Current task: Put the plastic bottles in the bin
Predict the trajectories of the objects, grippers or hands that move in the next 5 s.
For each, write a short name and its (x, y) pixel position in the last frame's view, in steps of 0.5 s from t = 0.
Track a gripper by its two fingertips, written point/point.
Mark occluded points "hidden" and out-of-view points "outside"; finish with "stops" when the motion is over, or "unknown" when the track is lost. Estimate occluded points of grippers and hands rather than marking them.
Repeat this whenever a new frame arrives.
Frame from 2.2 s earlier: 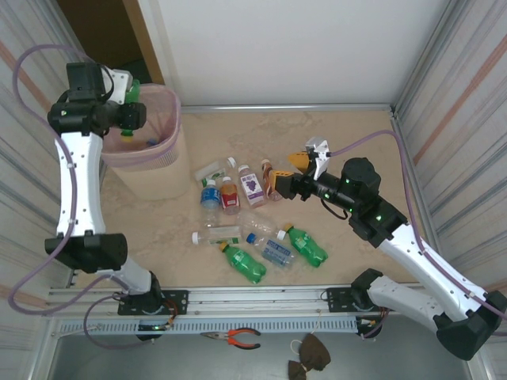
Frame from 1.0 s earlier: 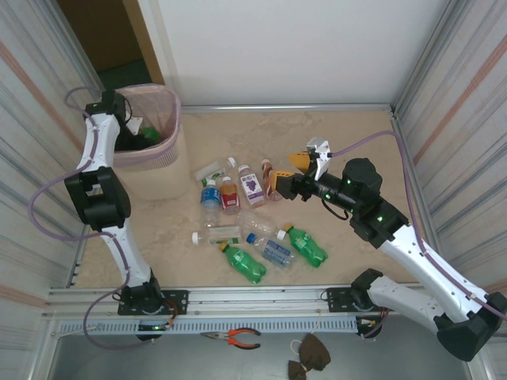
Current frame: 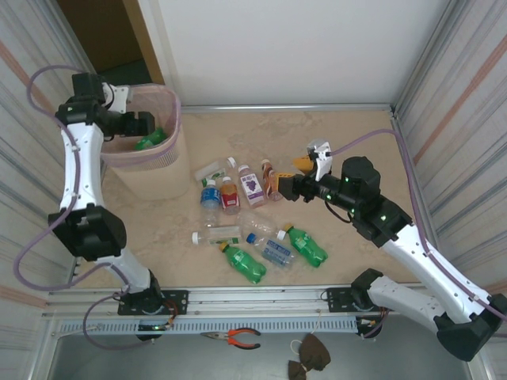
brown coffee bottle: (272, 180) (272, 180) (272, 180) (272, 180) (272, 180) (273, 180) (274, 180) (273, 161) (271, 145) (259, 143) (261, 147)
robot's left gripper: (126, 127)/(151, 126) (140, 124)/(162, 123) (148, 139)/(168, 139) (151, 144)/(170, 144) (154, 146)/(171, 145) (156, 145)/(172, 144) (156, 144)/(172, 142) (173, 139)/(187, 140) (214, 131)/(226, 142) (255, 133)/(264, 156) (271, 145)/(274, 167)
robot's right gripper: (277, 174)/(293, 162) (275, 179)/(295, 170) (273, 172)/(292, 171) (266, 180)/(285, 179) (265, 187)/(283, 187) (267, 192)/(284, 191) (269, 194)/(284, 193) (270, 179)/(284, 178) (265, 165)/(277, 158) (253, 169)/(263, 155) (255, 175)/(264, 158)

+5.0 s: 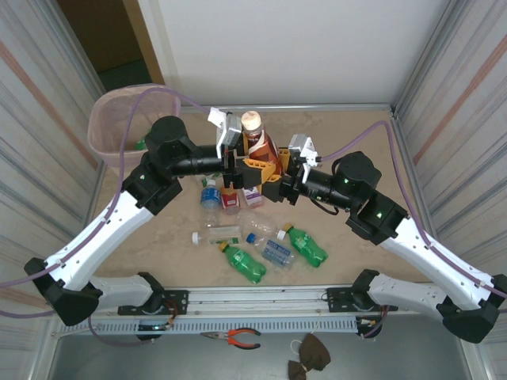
pink lined bin: (143, 142) (143, 142) (143, 142) (143, 142) (144, 142) (150, 141) (154, 140) (158, 140) stops
green soda bottle: (149, 142) hidden hidden (149, 142) (150, 142) (153, 141) (157, 140) (159, 139) (160, 139) hidden hidden
brown coffee bottle: (261, 147) (253, 139) (226, 119) (160, 91) (155, 112) (168, 121) (179, 129) (178, 135) (178, 137) hidden hidden
clear bottle with green and white label: (215, 171) (215, 171) (215, 171) (215, 171) (216, 171) (220, 169) (224, 168) stops
robot's left gripper: (271, 145)/(274, 167) (271, 146)/(274, 165) (231, 114)/(243, 130) (153, 90)/(171, 94) (151, 117)/(165, 116) (167, 146)/(179, 144) (183, 154)/(198, 152) (175, 141)/(195, 142) (166, 119)/(187, 122) (208, 105)/(228, 115) (246, 132)/(264, 141)
robot's right gripper: (255, 175)/(264, 158) (254, 177)/(265, 155) (268, 179)/(282, 154) (266, 178)/(282, 156) (263, 178)/(278, 156) (263, 179)/(278, 157) (268, 181)/(283, 160) (271, 182)/(287, 161) stops

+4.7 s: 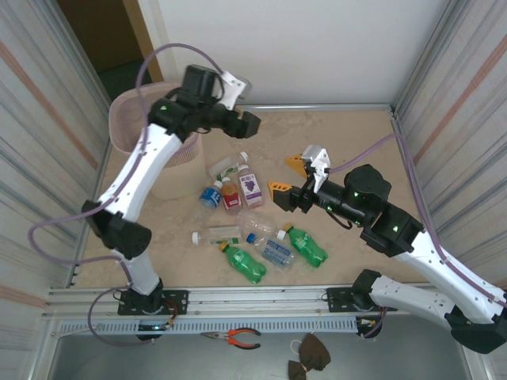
clear bottle with green and white label: (227, 166) (227, 166) (227, 166) (228, 166) (229, 166) (230, 166) (230, 166) (230, 165) (230, 165) (231, 160) (234, 141)
robot's left gripper: (241, 113)/(258, 124) (238, 142)/(256, 151) (221, 152)/(238, 161) (225, 145)/(241, 156) (222, 145)/(238, 156) (219, 144)/(235, 156) (235, 142)/(249, 155) (226, 150)/(239, 161) (231, 159)/(241, 168) (233, 160)/(239, 166) (234, 137)/(242, 143)

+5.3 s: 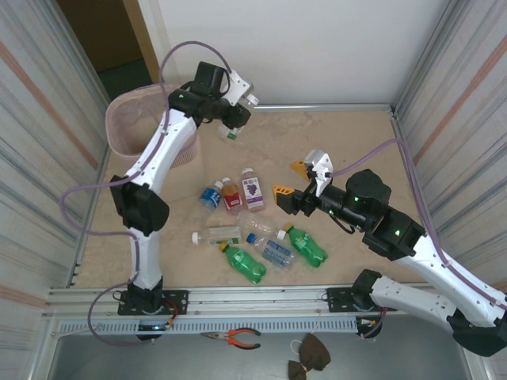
clear bottle with green and white label: (238, 117) (222, 85) (178, 91) (165, 116) (174, 133) (181, 135) (182, 135) (182, 136) (181, 138) (183, 141) (184, 143)
robot's left gripper: (239, 110)/(247, 116) (217, 77)/(227, 84) (153, 81)/(165, 81) (161, 115)/(169, 111) (176, 141)/(185, 135) (170, 142)/(186, 132) (158, 122)/(176, 113) (155, 136)/(175, 132) (158, 141)/(178, 144) (151, 141)/(170, 144) (143, 141)/(160, 143)
robot's right gripper: (274, 185)/(291, 166) (274, 186)/(291, 166) (269, 187)/(285, 168) (266, 186)/(281, 166) (266, 186)/(281, 167) (269, 185)/(285, 166) (272, 181)/(291, 164) (282, 201)/(300, 189) (288, 219)/(301, 213) (285, 227)/(298, 221) (284, 228)/(295, 223)

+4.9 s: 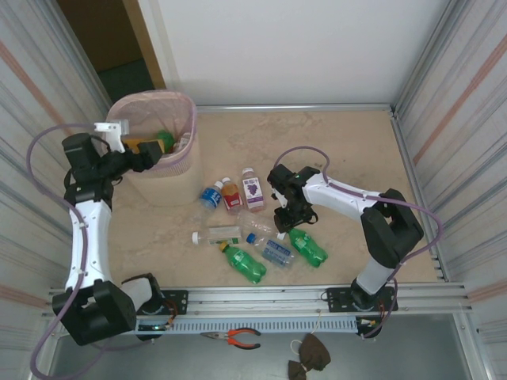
green soda bottle: (307, 245) (307, 245) (313, 241) (314, 238) (308, 213) (293, 192) (280, 184) (269, 178) (270, 178) (238, 157) (183, 122)
robot's left gripper: (145, 141)/(162, 143) (143, 142)/(160, 144) (143, 142)/(160, 144) (143, 142)/(160, 145) (158, 135)/(175, 143) (227, 144)/(239, 164) (253, 153)/(261, 184) (272, 168)/(275, 199) (276, 176)/(277, 198) (264, 164)/(271, 183) (183, 112)/(199, 122)
robot's right gripper: (284, 229)/(296, 223) (286, 230)/(297, 224) (290, 227)/(301, 222) (294, 221)/(302, 218) (293, 190)/(301, 187) (283, 153)/(291, 149) (266, 157)/(271, 149) (269, 164)/(273, 153) (278, 162)/(282, 152) (281, 168)/(296, 141) (284, 167)/(302, 141)

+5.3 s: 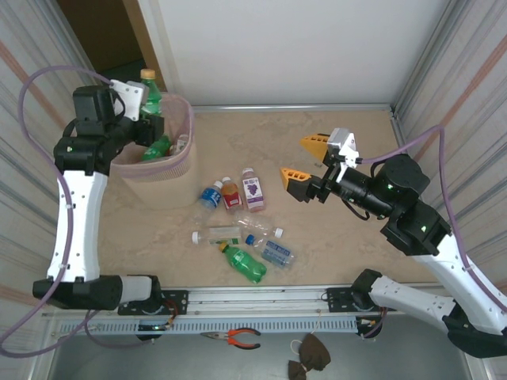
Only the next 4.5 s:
green soda bottle: (150, 101) (136, 124) (136, 145) (138, 152) stops
robot's left gripper: (142, 116)/(160, 120) (130, 135)/(147, 136) (129, 150)/(147, 151) (129, 149)/(153, 149) (125, 134)/(151, 134) (131, 129)/(157, 129) (143, 132)/(166, 133) (145, 133)/(167, 135) stops
robot's right gripper: (283, 168)/(301, 142) (277, 168)/(293, 143) (273, 170)/(289, 145) (276, 173)/(292, 148) (265, 159)/(285, 141) (258, 153)/(278, 147) (249, 170)/(271, 166) (235, 172)/(257, 167) (238, 177)/(258, 173) (244, 183)/(263, 180)

